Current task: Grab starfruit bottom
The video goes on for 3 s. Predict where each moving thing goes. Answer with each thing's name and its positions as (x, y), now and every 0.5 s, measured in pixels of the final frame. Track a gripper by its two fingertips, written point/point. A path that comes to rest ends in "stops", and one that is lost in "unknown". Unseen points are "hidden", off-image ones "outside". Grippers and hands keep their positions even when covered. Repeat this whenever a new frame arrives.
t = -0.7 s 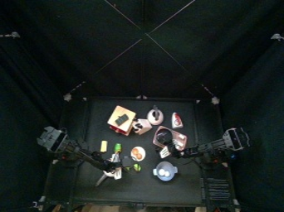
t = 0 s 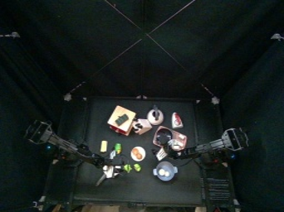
green starfruit: (127, 168) (121, 162) (115, 157) (114, 157) stops
robot's left gripper: (126, 164)/(125, 173) (119, 154)/(117, 162) (115, 154)/(112, 162) stops
robot's right gripper: (150, 151)/(156, 144) (149, 155)/(154, 146) (141, 171)/(143, 160) (139, 175)/(141, 164) (139, 175)/(139, 164) (138, 173)/(138, 163) (138, 173)/(137, 164)

